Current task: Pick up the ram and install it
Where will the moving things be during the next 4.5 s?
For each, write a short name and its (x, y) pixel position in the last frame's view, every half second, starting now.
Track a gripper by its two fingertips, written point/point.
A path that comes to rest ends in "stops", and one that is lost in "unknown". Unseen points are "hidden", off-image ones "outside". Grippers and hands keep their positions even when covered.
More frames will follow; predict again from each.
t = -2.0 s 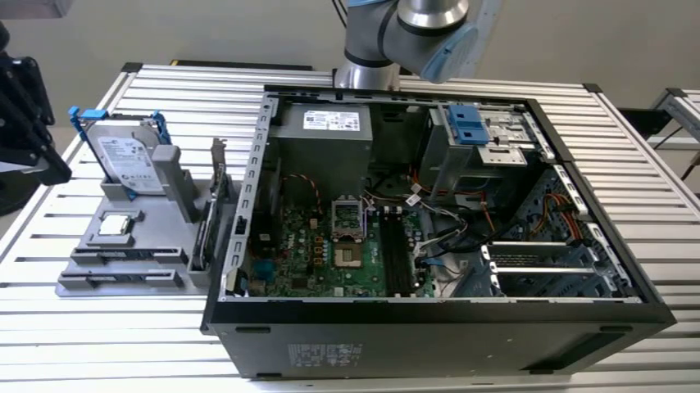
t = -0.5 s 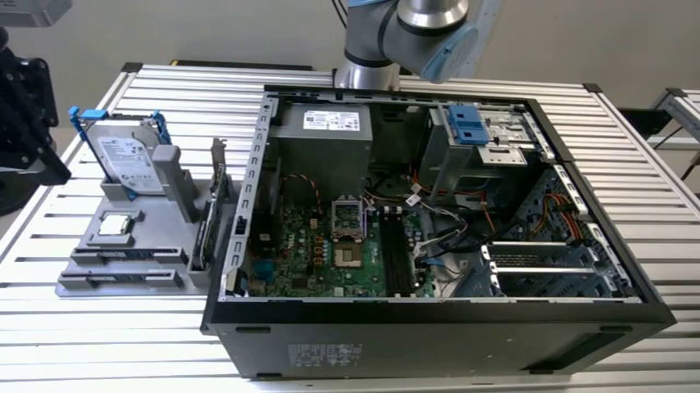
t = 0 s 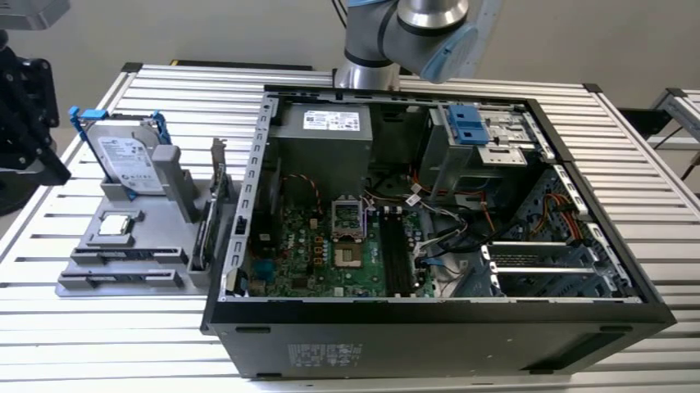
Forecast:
gripper: (56, 182)/(56, 182) (56, 182)/(56, 182) (56, 182)/(56, 182) (19, 209)/(71, 141) (18, 209)/(71, 141) (18, 209)/(72, 142) (23, 211)/(71, 144) (24, 212)/(71, 145) (28, 216)/(74, 149) (33, 221)/(78, 155)

